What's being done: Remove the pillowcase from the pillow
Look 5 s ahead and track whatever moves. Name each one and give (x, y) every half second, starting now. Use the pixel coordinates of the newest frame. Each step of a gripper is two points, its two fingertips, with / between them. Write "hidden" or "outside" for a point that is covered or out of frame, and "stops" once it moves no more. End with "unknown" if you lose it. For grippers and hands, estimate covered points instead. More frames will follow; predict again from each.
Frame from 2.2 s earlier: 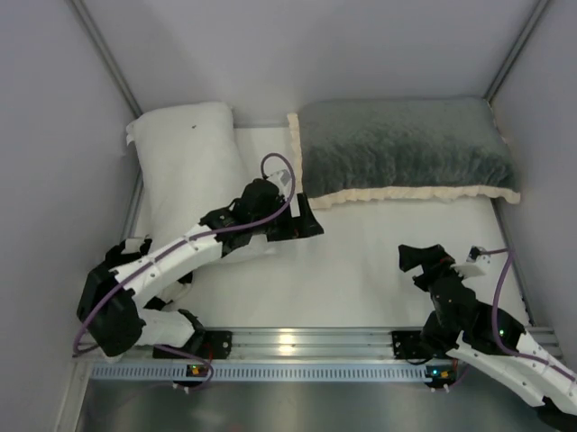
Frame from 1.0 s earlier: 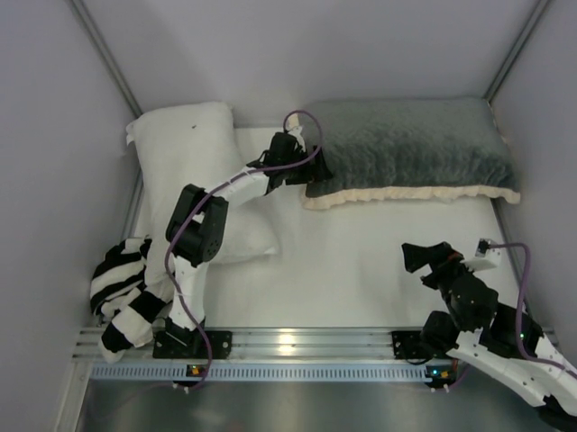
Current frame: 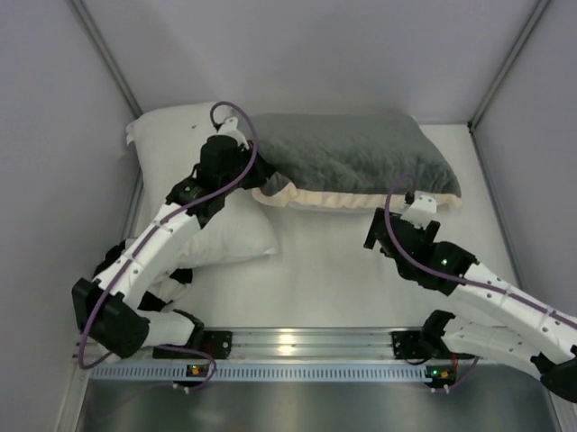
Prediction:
grey and white ruffled pillowcase: (347, 161) (320, 176) (318, 183) (317, 190) (329, 196) (346, 215) (333, 219) (350, 199) (348, 185) (352, 171) (331, 178)
white pillow with dark smudges: (347, 158) (320, 173) (318, 180) (317, 187) (329, 193) (346, 213) (333, 219) (350, 199) (348, 185) (352, 171) (331, 178)
robot's left gripper: (270, 170)/(272, 169) (241, 201)/(243, 201) (234, 211)/(236, 211) (234, 214)/(236, 214) (249, 219)/(250, 219) (246, 217)/(248, 217) (263, 148)/(265, 148) (292, 126)/(294, 126) (274, 103)/(276, 103) (287, 109)/(289, 109) (246, 118)/(248, 118)
robot's right gripper: (374, 230)/(409, 238) (411, 213)/(437, 231) (410, 216)/(434, 234) (409, 224)/(416, 230) (427, 204)/(427, 204) (455, 196)/(456, 196) (418, 222)/(418, 223) (408, 195)/(408, 196) (411, 191)/(411, 191) (390, 192)/(390, 193) (371, 236)/(371, 236)

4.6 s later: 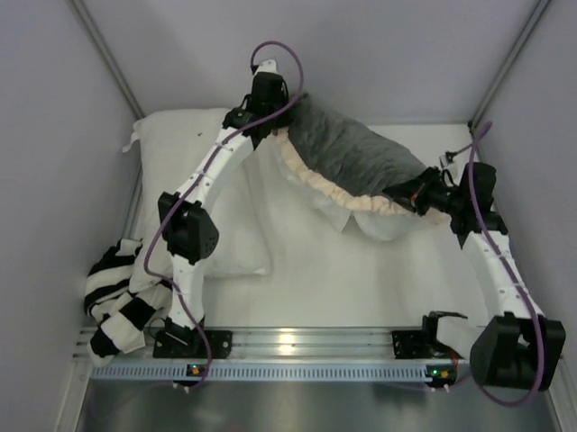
grey and white ruffled pillowcase: (352, 171) (327, 179) (323, 194) (348, 215) (356, 205) (347, 204) (346, 198) (348, 194) (353, 195) stops
white pillow with dark smudges: (352, 171) (327, 179) (322, 194) (346, 213) (354, 203) (345, 202) (343, 196) (344, 190) stops
robot's left gripper: (285, 115)/(287, 115) (242, 104)/(244, 103) (312, 127)/(319, 127) (290, 128)/(323, 131) (285, 150)/(319, 158) (312, 200)/(340, 212) (338, 219)/(341, 220) (350, 220)/(350, 220) (356, 222)/(356, 222) (355, 224)/(355, 224) (350, 221)/(350, 221)
robot's right gripper: (383, 192)/(383, 192) (373, 236)/(373, 236) (403, 208)/(403, 208) (412, 205)/(430, 219) (428, 183)/(454, 196) (376, 234)/(396, 244) (376, 206)/(395, 219) (380, 175)/(402, 185) (378, 212)/(402, 222) (379, 225)/(403, 234) (386, 234)/(397, 238)

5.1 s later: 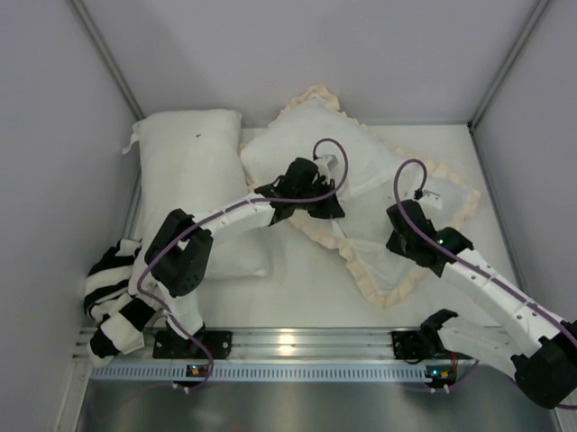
grey and white ruffled pillowcase: (356, 196) (346, 190) (346, 192) (345, 192) (345, 192) (344, 193) (345, 193) (345, 193) (345, 192) (346, 191) (347, 185)
white pillow with dark smudges: (348, 192) (342, 188) (342, 189) (341, 189) (340, 189) (340, 189) (340, 189) (340, 189) (340, 189) (340, 188) (338, 180)
robot's left gripper: (342, 214)/(342, 214) (321, 196)/(321, 196) (347, 219)/(367, 234) (340, 235)/(365, 245) (343, 239)/(360, 245) (354, 249)/(356, 250) (349, 245)/(365, 254) (354, 231)/(378, 238) (355, 238)/(383, 248) (371, 238)/(372, 238) (373, 207)/(374, 207)
robot's right gripper: (393, 241)/(395, 241) (389, 249)/(389, 249) (388, 258)/(389, 258) (387, 260)/(388, 260) (375, 241)/(403, 254) (369, 224)/(398, 241) (389, 251)/(390, 251) (389, 257)/(390, 257) (389, 259)/(390, 259) (390, 260)/(391, 260) (387, 255)/(387, 255)

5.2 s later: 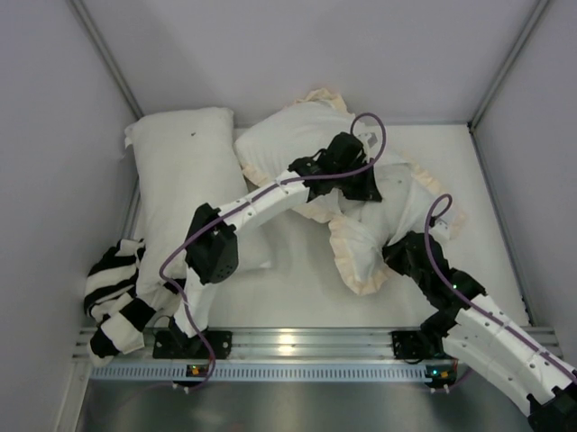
grey and white ruffled pillowcase: (348, 182) (347, 176) (345, 183) (339, 189) (316, 191) (312, 192) (312, 195) (312, 198) (310, 200) (306, 209) (305, 209)
white pillow with dark smudges: (336, 175) (334, 167) (326, 167) (319, 169) (301, 180) (302, 186) (302, 190) (303, 193) (303, 195) (294, 211) (296, 223)
robot's left gripper: (378, 197)/(378, 197) (383, 176)/(384, 176) (372, 170)/(373, 170) (359, 174)/(359, 174) (291, 198)/(291, 198) (307, 214)/(307, 214) (314, 224)/(315, 224) (301, 229)/(301, 229) (291, 225)/(291, 225) (253, 214)/(254, 214) (268, 261)/(268, 261)
robot's right gripper: (383, 251)/(383, 251) (380, 249)/(380, 249) (348, 251)/(348, 251) (346, 263)/(347, 264) (378, 258)/(380, 258) (350, 245)/(373, 246) (347, 235)/(371, 238) (363, 240)/(370, 241) (375, 250)/(375, 250) (382, 246)/(383, 247) (360, 242)/(385, 244)

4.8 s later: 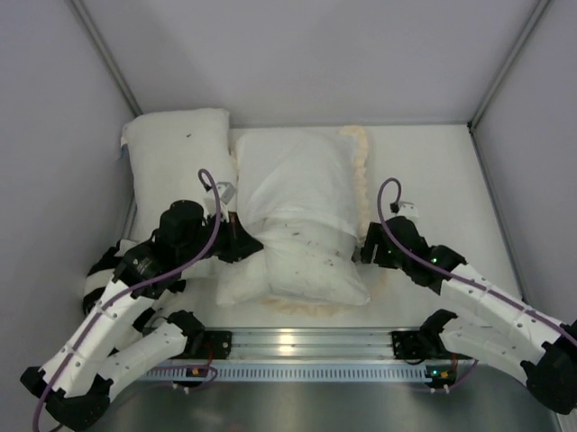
grey and white ruffled pillowcase: (304, 210) (307, 207) (309, 207) (329, 210) (390, 227) (390, 229) (389, 229) (391, 229) (398, 229) (397, 225) (383, 224)
white pillow with dark smudges: (296, 220) (298, 229) (300, 233) (311, 235) (340, 242) (339, 244) (338, 245) (341, 244) (357, 238) (352, 226) (341, 225)
robot's left gripper: (261, 246)/(261, 246) (265, 267)/(284, 275) (267, 272)/(286, 276) (288, 266)/(288, 266) (295, 227)/(314, 227) (253, 242)/(276, 251) (256, 301)/(274, 302) (268, 303)/(287, 300) (304, 298)/(305, 298) (293, 257)/(294, 257) (288, 248)/(289, 248)
robot's right gripper: (363, 250)/(386, 253) (352, 235)/(378, 235) (337, 238)/(359, 237) (342, 253)/(343, 253) (336, 282)/(345, 280) (334, 264)/(356, 260) (339, 250)/(362, 248) (341, 248)/(364, 246) (342, 251)/(365, 248) (342, 265)/(364, 260) (354, 265)/(358, 264)

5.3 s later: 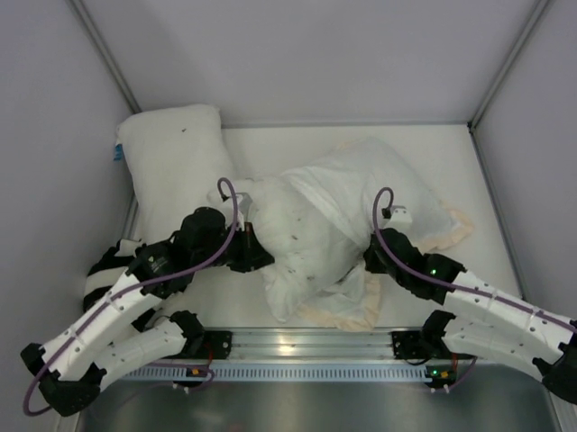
grey and white ruffled pillowcase: (374, 224) (360, 223) (356, 221) (361, 223) (367, 223) (386, 235) (402, 249) (396, 257) (383, 259) (376, 255) (372, 253)
white pillow with dark smudges: (333, 225) (306, 236) (304, 236) (305, 237) (307, 237) (314, 244) (315, 249) (294, 247) (281, 249) (286, 246) (291, 243)
robot's left gripper: (271, 258)/(271, 258) (251, 270)/(252, 270) (262, 287)/(263, 287) (263, 285)/(263, 286) (263, 287)/(264, 287) (261, 282)/(262, 283) (259, 276)/(259, 277) (211, 262)/(211, 262) (208, 271)/(209, 271) (230, 255)/(231, 255) (228, 251)/(229, 251)
robot's right gripper: (366, 253)/(366, 253) (389, 234)/(390, 234) (354, 234)/(376, 229) (300, 197)/(325, 184) (286, 210)/(308, 195) (330, 183)/(331, 182) (393, 184)/(394, 184) (393, 191)/(393, 191) (342, 197)/(369, 194) (345, 246)/(374, 241) (340, 259)/(356, 258)

